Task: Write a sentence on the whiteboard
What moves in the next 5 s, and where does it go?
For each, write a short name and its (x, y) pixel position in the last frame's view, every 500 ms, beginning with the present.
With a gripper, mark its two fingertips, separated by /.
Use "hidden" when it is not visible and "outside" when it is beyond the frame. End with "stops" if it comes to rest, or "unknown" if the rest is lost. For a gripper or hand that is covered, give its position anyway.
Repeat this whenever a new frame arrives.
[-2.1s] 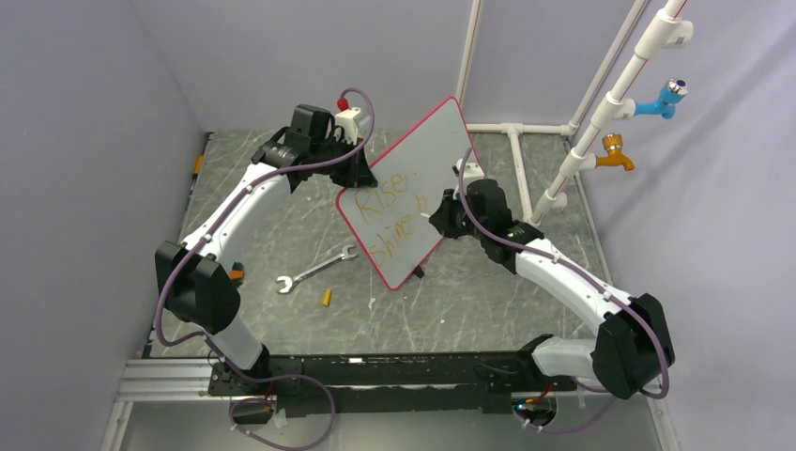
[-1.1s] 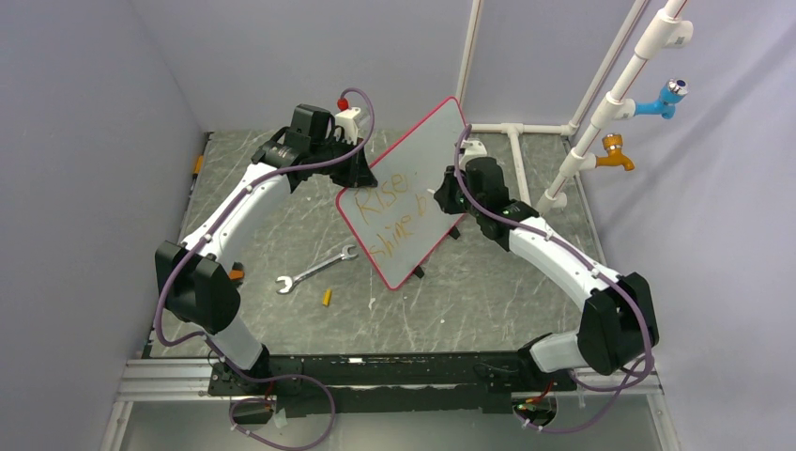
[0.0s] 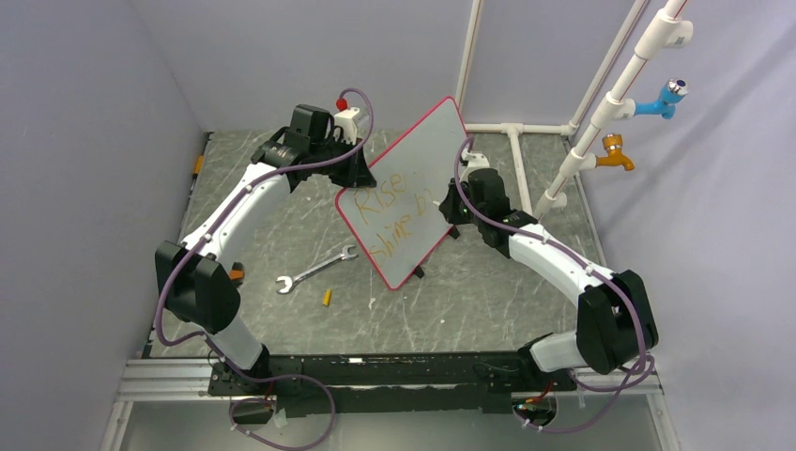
white marker with orange ink: (450, 209) (450, 209) (447, 201) (446, 196) (449, 188) (447, 192) (446, 195) (446, 200) (447, 205) (444, 200) (439, 183)
robot's right gripper: (440, 207)/(443, 207) (440, 207)/(443, 207) (438, 196)/(441, 196) (438, 191)/(441, 190) (442, 184)/(445, 184) (442, 183)/(445, 183) (437, 193)/(439, 193) (436, 195)/(439, 195) (440, 204)/(442, 204) (438, 196)/(440, 195) (429, 181)/(432, 181)

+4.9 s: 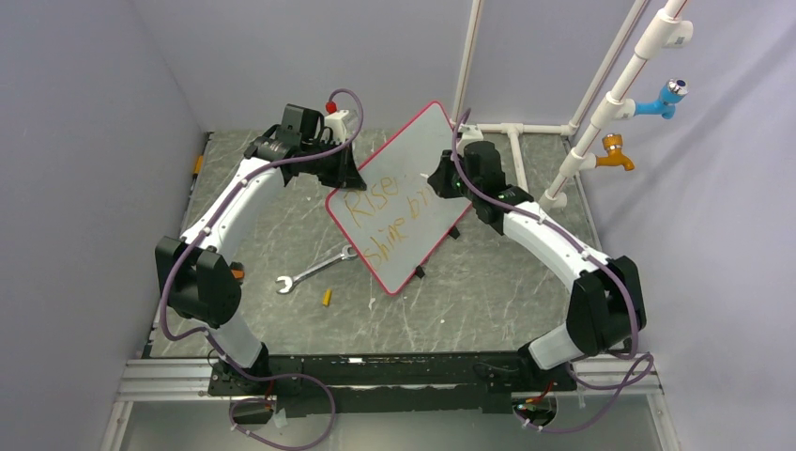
red-framed whiteboard: (403, 198) (403, 198) (404, 197) (404, 197) (401, 197) (395, 197) (384, 196) (378, 195) (383, 195) stops
white marker with orange ink: (439, 183) (438, 186) (446, 188) (454, 189) (456, 186) (451, 182) (448, 189) (448, 202) (447, 209) (447, 216) (444, 228)
robot's left gripper: (361, 187)/(362, 187) (360, 187)/(361, 187) (360, 187)/(361, 187) (360, 186)/(362, 187) (355, 187)/(359, 188) (343, 188)/(350, 190) (327, 192)/(337, 195) (304, 203)/(304, 203) (304, 200)/(304, 200) (301, 188)/(314, 194) (312, 167)/(332, 171)
robot's right gripper: (430, 180)/(433, 180) (429, 184)/(431, 183) (431, 187)/(434, 186) (447, 185)/(450, 185) (449, 188)/(451, 188) (442, 179)/(445, 179) (438, 181)/(440, 181) (438, 195)/(440, 195) (436, 201)/(439, 201) (440, 216)/(442, 217) (438, 229)/(440, 230)

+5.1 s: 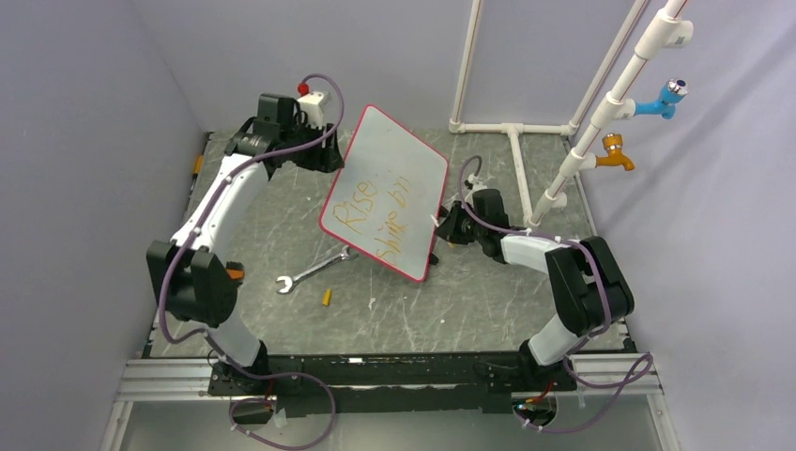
red-framed whiteboard: (386, 196) (387, 196) (387, 196) (389, 205) (390, 208) (393, 209) (394, 210) (399, 212) (408, 219) stops
white marker with orange ink: (443, 232) (430, 245) (407, 258) (386, 263) (407, 245) (454, 214) (451, 223) (454, 225) (457, 226) (456, 227) (443, 230)
robot's left gripper: (324, 159)/(344, 164) (350, 161)/(362, 163) (355, 156)/(360, 158) (364, 160)/(367, 161) (369, 161)/(371, 162) (373, 160)/(376, 161) (372, 161)/(375, 163) (384, 160)/(388, 163) (390, 167)/(400, 176) (386, 164)/(400, 176) (358, 149)/(378, 174)
robot's right gripper: (435, 232)/(437, 233) (424, 246)/(426, 246) (401, 260)/(404, 260) (377, 269)/(379, 268) (397, 244)/(400, 244) (448, 216)/(451, 217) (444, 225)/(446, 226) (447, 227)/(450, 227) (450, 227)/(452, 227) (451, 227)/(453, 227) (434, 234)/(436, 233)

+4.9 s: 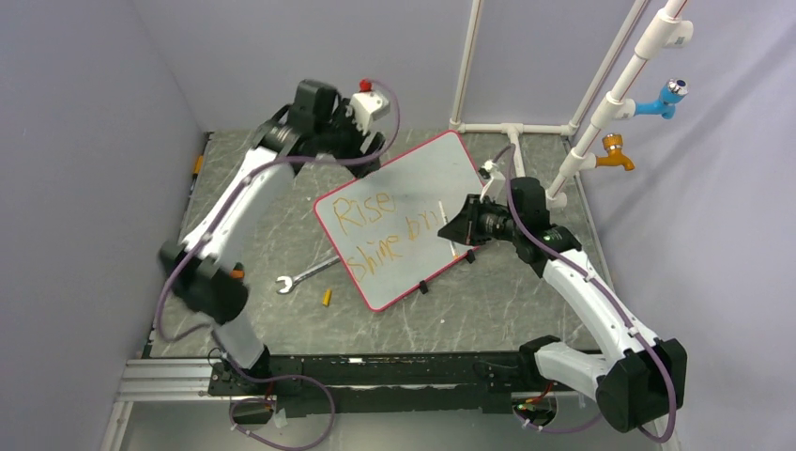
white marker with orange ink: (448, 229) (411, 235) (409, 254) (415, 250) (413, 236) (409, 219) (403, 217) (403, 217) (404, 217) (406, 218) (418, 218)
robot's left gripper: (361, 144)/(381, 166) (376, 207)/(378, 244) (395, 218)/(390, 243) (393, 238)/(393, 238) (390, 238)/(390, 239) (383, 220)/(383, 221) (390, 222)/(390, 222) (390, 221)/(391, 222) (391, 222)/(391, 223) (391, 223)/(391, 223) (388, 209)/(393, 239)
robot's right gripper: (439, 232)/(441, 232) (403, 241)/(405, 240) (398, 255)/(400, 254) (402, 254)/(403, 253) (407, 241)/(425, 231) (422, 216)/(442, 209) (417, 207)/(428, 203) (406, 215)/(412, 212) (401, 214)/(405, 212) (399, 218)/(402, 217) (400, 221)/(403, 220)

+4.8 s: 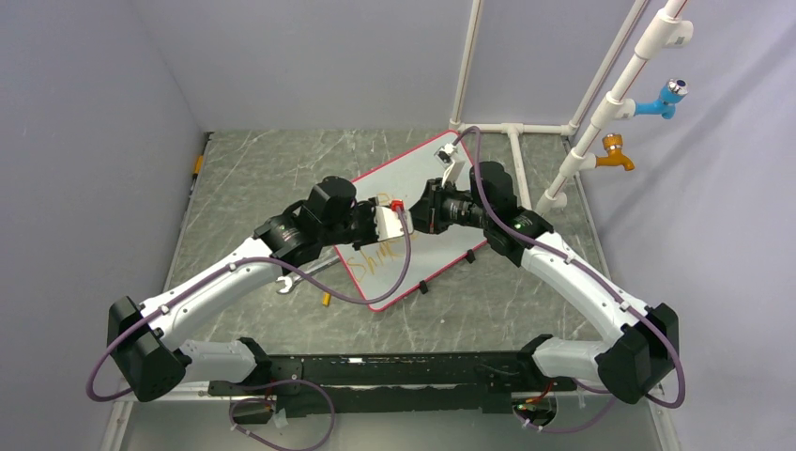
white marker with orange ink: (408, 218) (440, 218) (464, 221) (468, 222) (472, 223) (473, 219) (471, 214) (467, 214) (464, 214) (458, 213) (456, 219)
robot's left gripper: (389, 223)/(390, 224) (375, 194)/(386, 233) (353, 150)/(371, 168) (359, 168)/(369, 172) (372, 176)/(375, 177) (375, 182)/(376, 183) stops
robot's right gripper: (398, 220)/(400, 219) (440, 211)/(443, 211) (455, 219)/(458, 219) (457, 221)/(460, 221) (462, 221)/(465, 221) (464, 214)/(467, 214) (460, 209)/(463, 209) (456, 208)/(459, 208) (454, 210)/(457, 210) (446, 207)/(449, 207) (447, 216)/(450, 216)

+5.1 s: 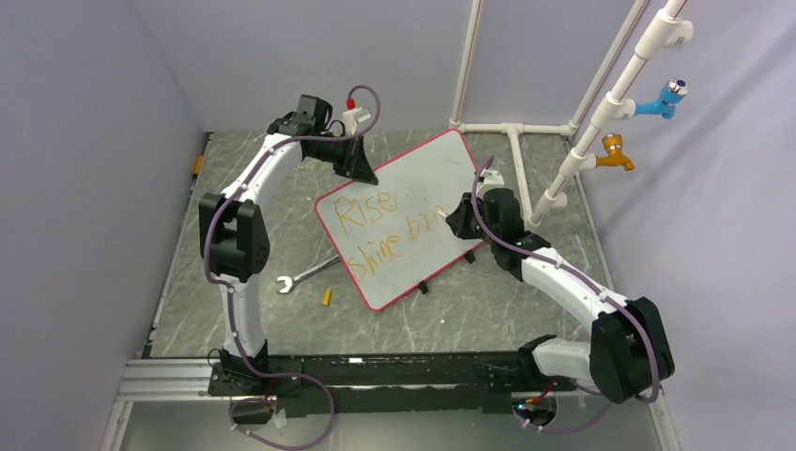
white marker with orange ink: (456, 222) (460, 219) (461, 215) (461, 215) (466, 228) (463, 236) (462, 217) (465, 198) (465, 200) (464, 206) (464, 211)
robot's right gripper: (448, 218)/(451, 218) (455, 222)/(458, 222) (452, 209)/(455, 209) (451, 209)/(455, 209) (456, 224)/(459, 224) (453, 237)/(457, 236) (450, 216)/(453, 216) (457, 191)/(461, 191) (452, 195)/(456, 195) (452, 196)/(455, 197) (455, 210)/(458, 210)

